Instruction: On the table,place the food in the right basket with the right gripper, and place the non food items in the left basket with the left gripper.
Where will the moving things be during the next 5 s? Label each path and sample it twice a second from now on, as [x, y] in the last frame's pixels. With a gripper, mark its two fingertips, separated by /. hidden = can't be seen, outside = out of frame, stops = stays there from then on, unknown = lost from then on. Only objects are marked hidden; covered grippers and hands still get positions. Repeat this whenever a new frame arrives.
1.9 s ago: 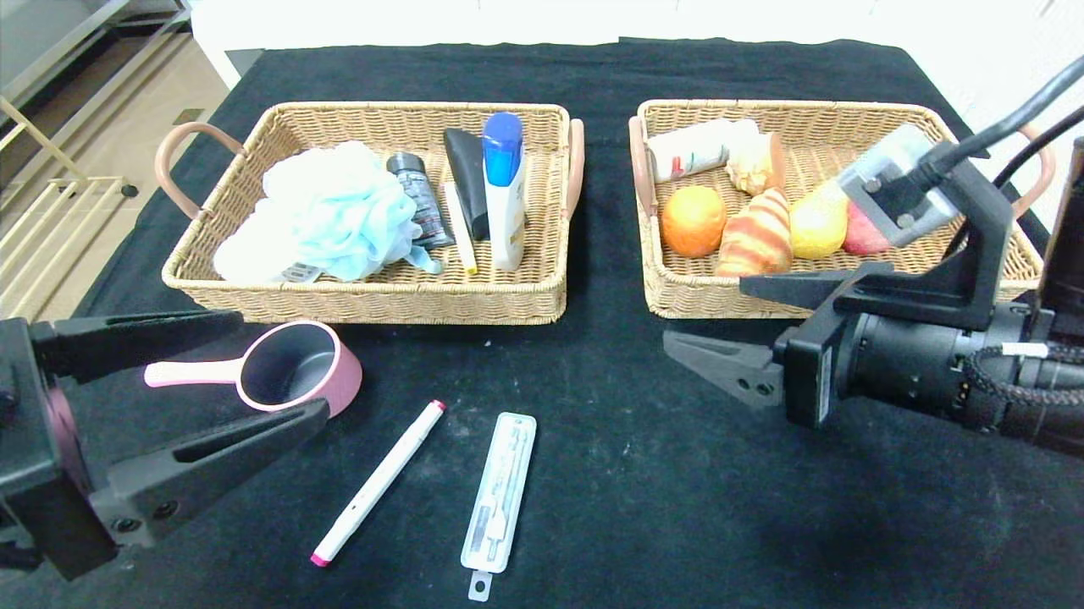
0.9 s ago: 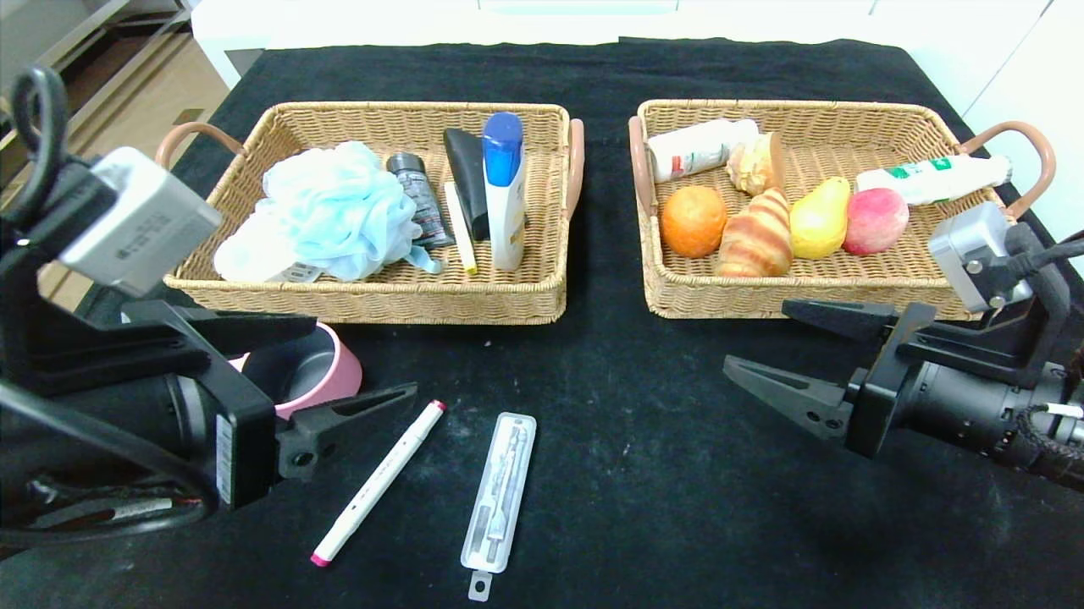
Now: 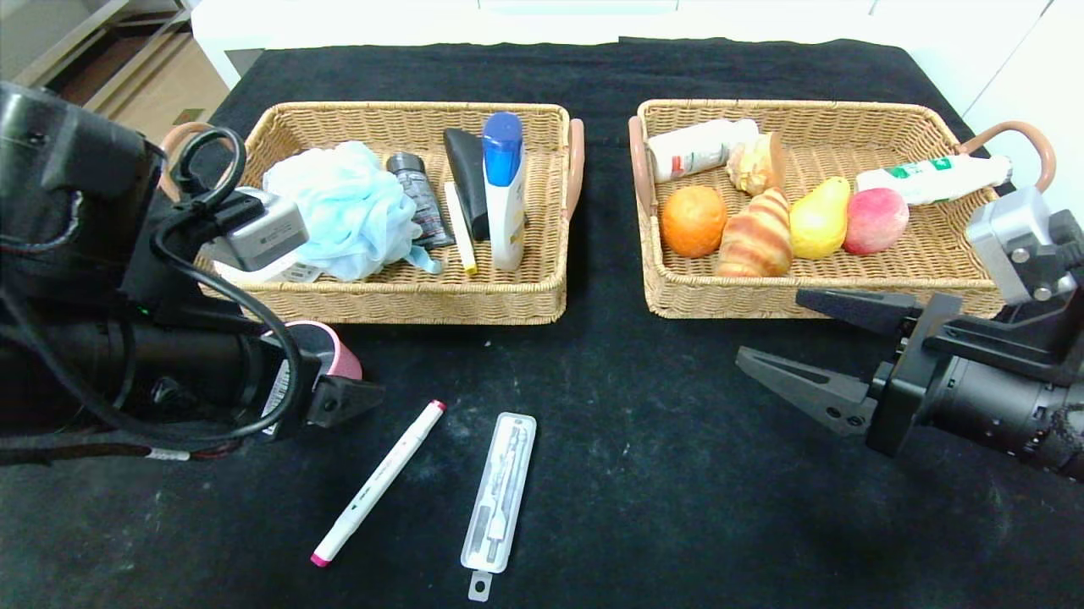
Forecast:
pink saucepan: [281, 370] [281, 370] [281, 370] [281, 371] [280, 372] [279, 372] [278, 374] [254, 346] [207, 269] [235, 159] [304, 124]
left gripper: [384, 392]/[295, 335] [391, 384]/[308, 330] [383, 382]/[310, 332] [367, 388]/[313, 345] [351, 394]/[316, 359] [339, 399]/[318, 370] [339, 401]/[318, 372] [320, 363]/[304, 341] [290, 279]/[271, 259] [323, 170]/[304, 151] [387, 137]/[367, 122]

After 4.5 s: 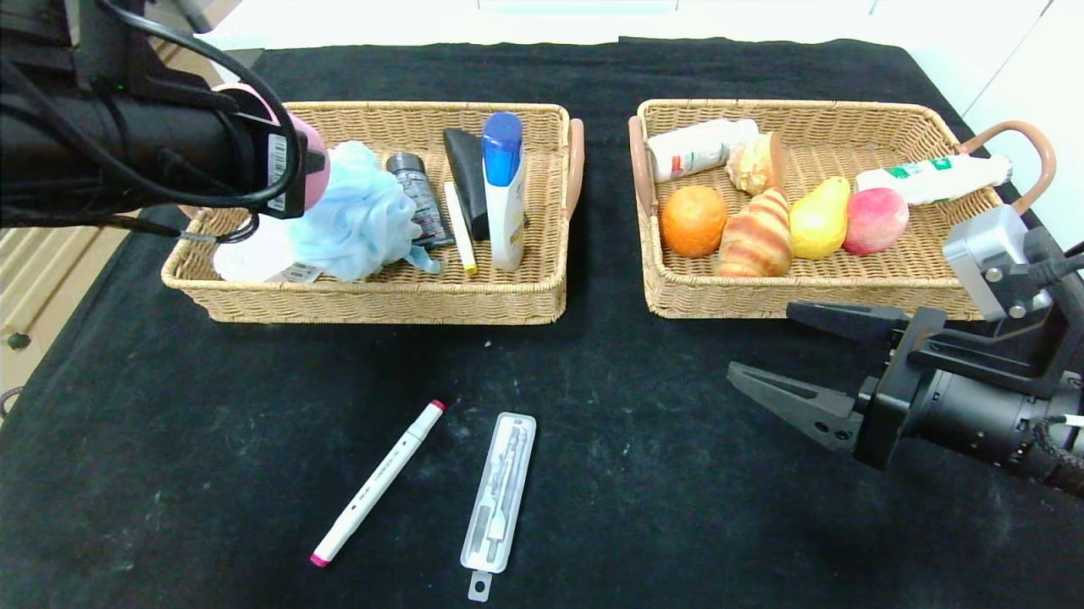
pink saucepan: [237, 152] [307, 124] [342, 129] [376, 142] [394, 157] [408, 167] stops
left gripper: [325, 162]/[307, 144] [389, 138]/[369, 122] [420, 155]/[400, 135] [450, 175]/[428, 149] [465, 190]/[431, 152] [470, 193]/[424, 146] [455, 193]/[395, 143] [435, 252]/[364, 197] [417, 309]/[343, 252] [401, 364]/[332, 309] [416, 427]/[348, 374]
right gripper: [728, 370]/[786, 310] [726, 374]/[783, 314] [721, 380]/[780, 317] [720, 382]/[777, 320] [720, 381]/[777, 320] [718, 382]/[776, 321] [715, 387]/[772, 325] [714, 391]/[771, 326] [715, 391]/[773, 325] [719, 388]/[776, 322] [721, 386]/[780, 320]

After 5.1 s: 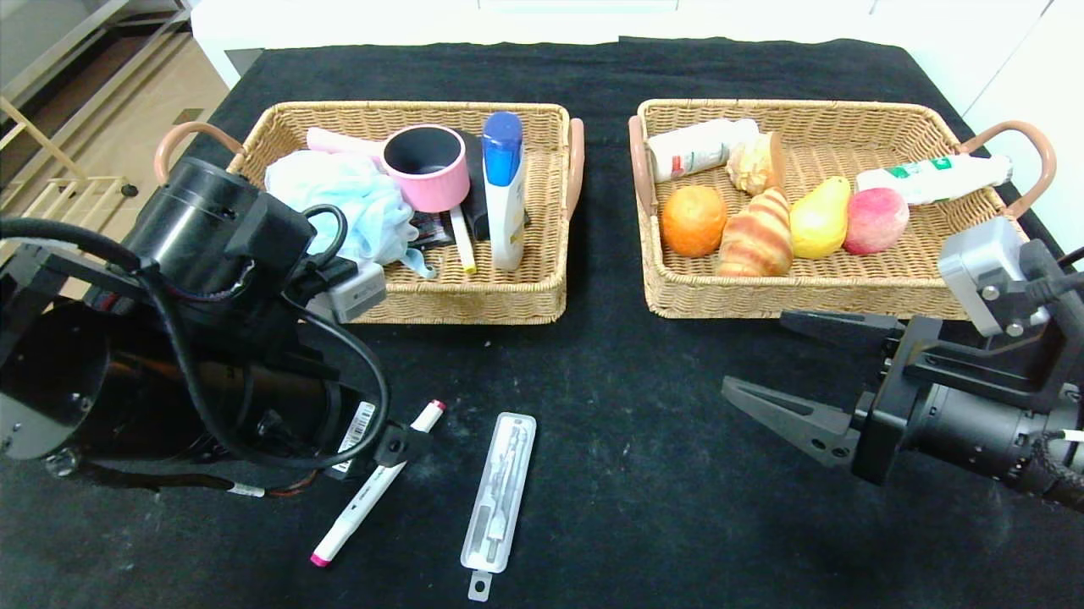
white marker with pink ends: [378, 484] [378, 484] [378, 484] [376, 484] [371, 484] [369, 471] [361, 427] [351, 328] [360, 229] [382, 205] [404, 182]
left gripper: [423, 445]/[356, 392] [419, 472]/[354, 424] [430, 477]/[366, 430] [405, 475]/[371, 450] [390, 470]/[376, 460] [386, 455]/[373, 446] [377, 408]/[362, 399] [369, 306]/[350, 298] [381, 208]/[358, 199] [402, 187]/[380, 179] [422, 167]/[401, 159]

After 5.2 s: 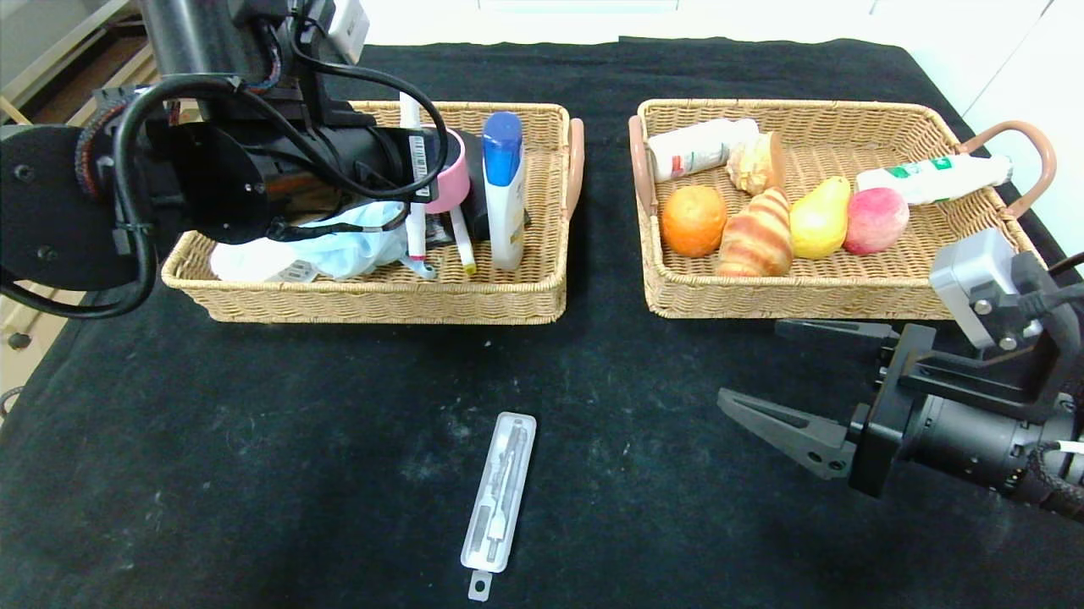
white marker with pink ends: [413, 173] [431, 184] [463, 199] [487, 212] [498, 218] stops
left gripper: [430, 159]/[410, 151] [446, 173]/[426, 165] [465, 191]/[428, 163] [471, 188]/[425, 154] [467, 204]/[417, 162] [485, 263]/[426, 216] [541, 355]/[471, 316] [546, 450]/[470, 416] [540, 494]/[469, 467] [531, 500]/[477, 478] [517, 497]/[484, 482]

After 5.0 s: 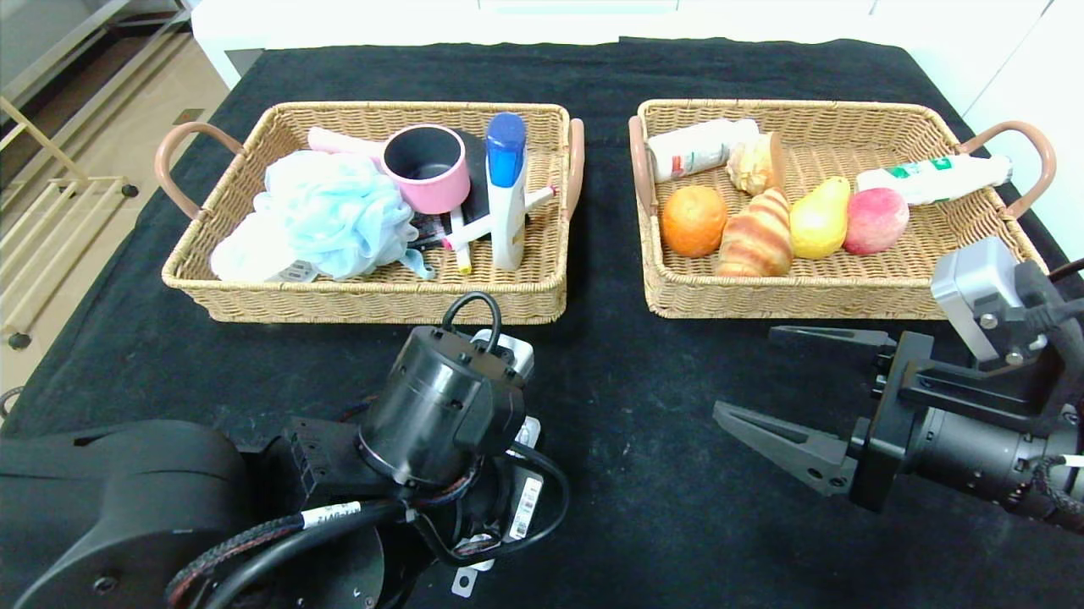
clear toothbrush case: [496, 497] [496, 497] [496, 488] [477, 434] [442, 338] [414, 257] [402, 213] [418, 219] [434, 225] [454, 233] [478, 240]
white shampoo bottle with blue cap: [506, 191] [506, 191] [506, 191] [506, 191] [506, 191] [506, 191] [507, 191] [507, 191] [508, 191] [524, 199] [552, 215]
left gripper: [517, 497]/[484, 482] [517, 497]/[484, 481] [517, 487]/[484, 471] [499, 422]/[465, 408] [466, 314]/[430, 301] [435, 227]/[400, 216] [420, 180]/[386, 167] [432, 182]/[396, 161] [444, 185]/[406, 154] [452, 190]/[410, 152] [450, 195]/[404, 153]
right gripper: [713, 409]/[769, 333] [713, 409]/[769, 333] [712, 411]/[768, 335] [710, 415]/[766, 336] [709, 417]/[765, 338] [708, 419]/[764, 338] [707, 423]/[763, 339] [706, 429]/[761, 343] [704, 435]/[758, 347] stops

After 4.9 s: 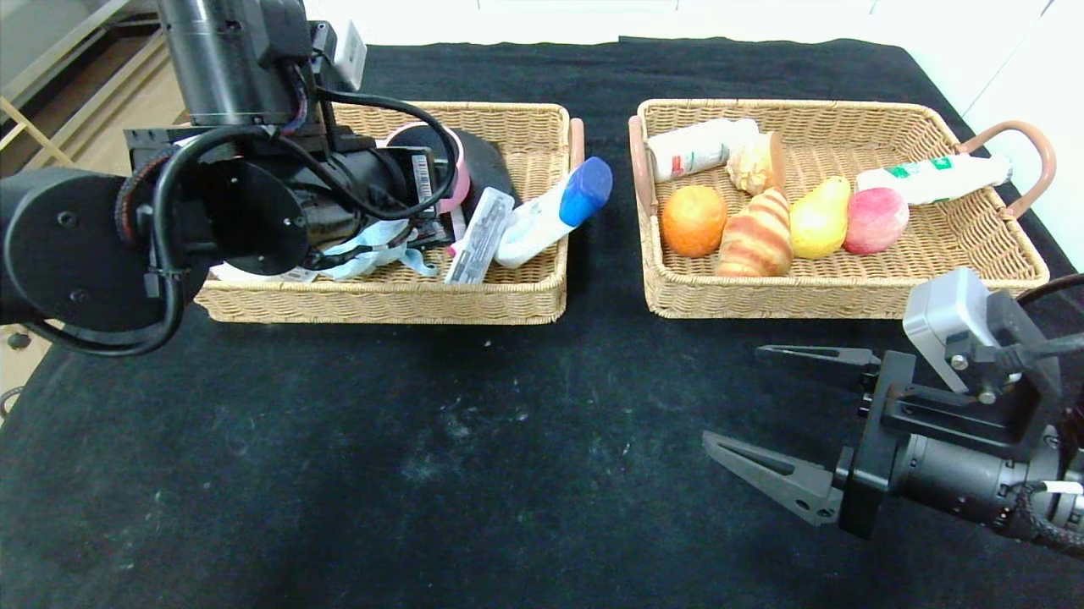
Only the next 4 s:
left gripper: [454, 196]/[408, 154] [423, 220]/[364, 175] [320, 310]/[199, 281] outside outside outside outside outside outside
right gripper: [703, 440]/[757, 348] [708, 424]/[764, 339] [777, 366]/[843, 306] outside outside outside outside outside outside

